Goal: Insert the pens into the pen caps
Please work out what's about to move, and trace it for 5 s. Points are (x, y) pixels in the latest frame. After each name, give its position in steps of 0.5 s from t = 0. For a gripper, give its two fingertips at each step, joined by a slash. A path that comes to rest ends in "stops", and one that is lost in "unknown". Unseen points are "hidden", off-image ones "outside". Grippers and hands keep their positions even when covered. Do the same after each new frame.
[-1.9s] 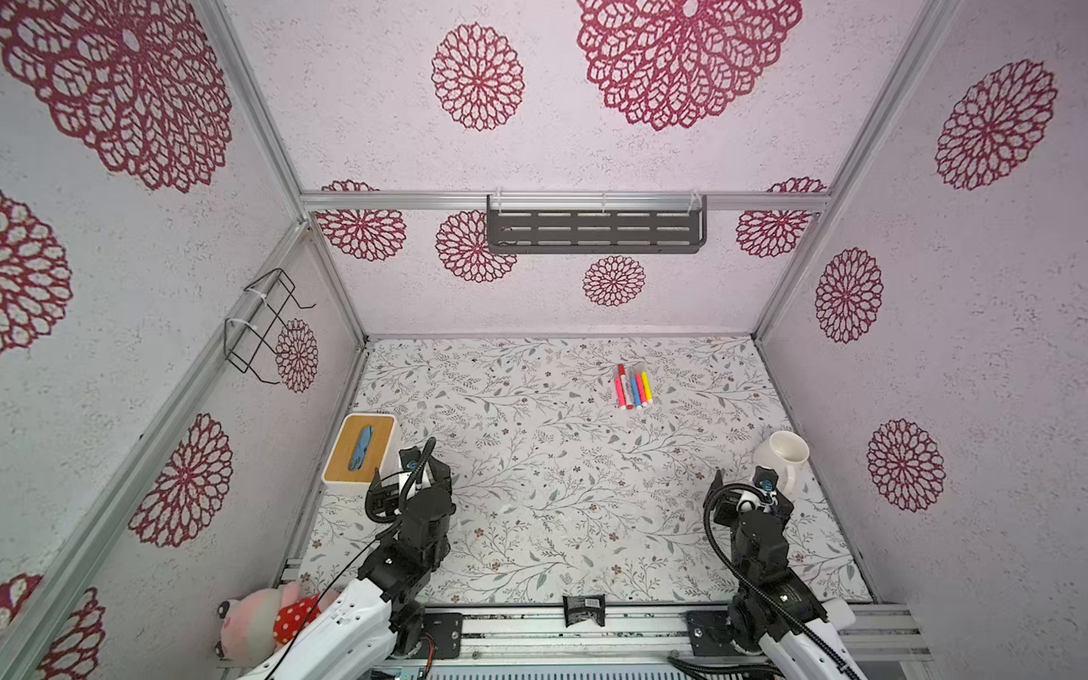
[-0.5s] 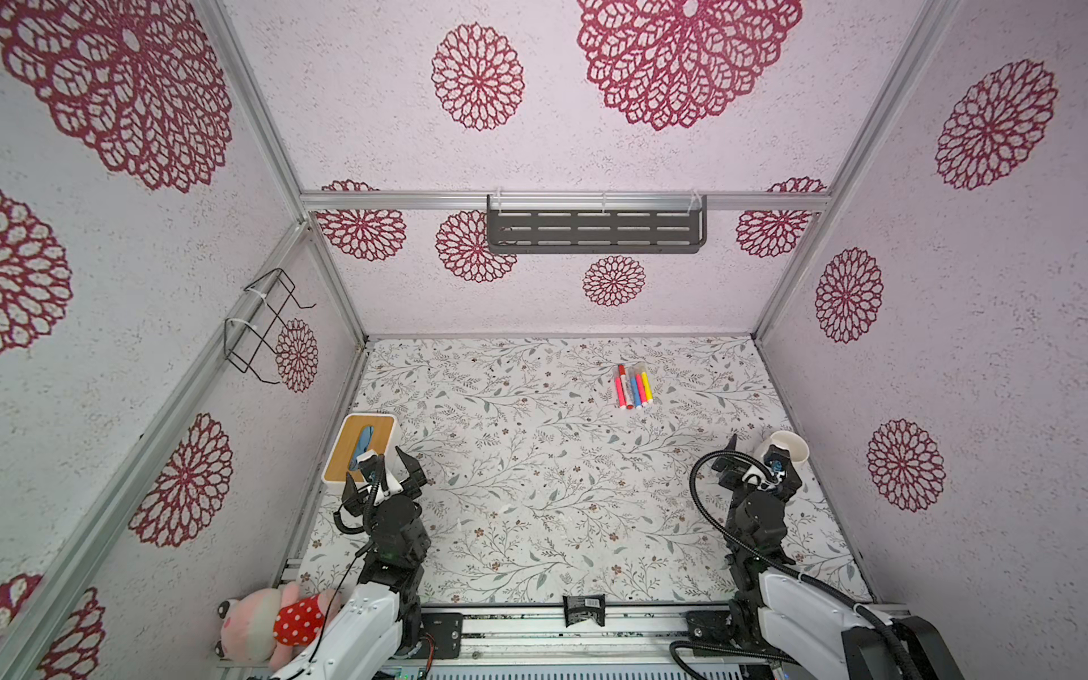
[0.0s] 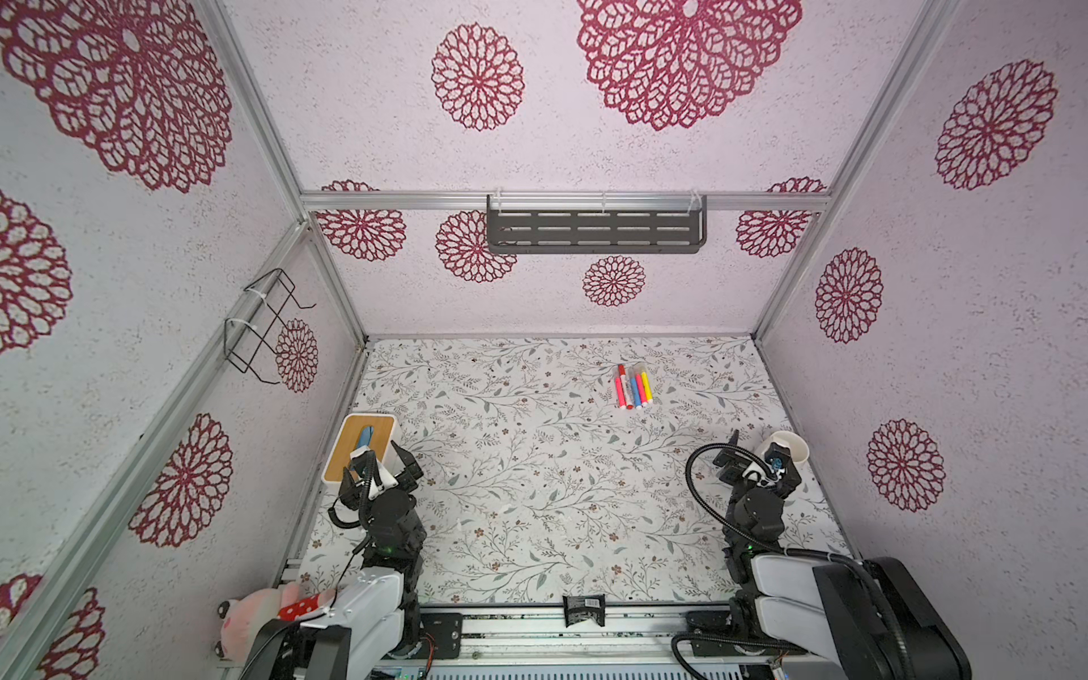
robot's left gripper: (347, 469)/(391, 444) (355, 460)/(399, 438) (357, 448)/(400, 427) (373, 426)/(416, 414) stops
robot's right gripper: (737, 433)/(785, 453) (737, 431)/(784, 450) (723, 441)/(769, 455) (711, 435)/(756, 445) stops

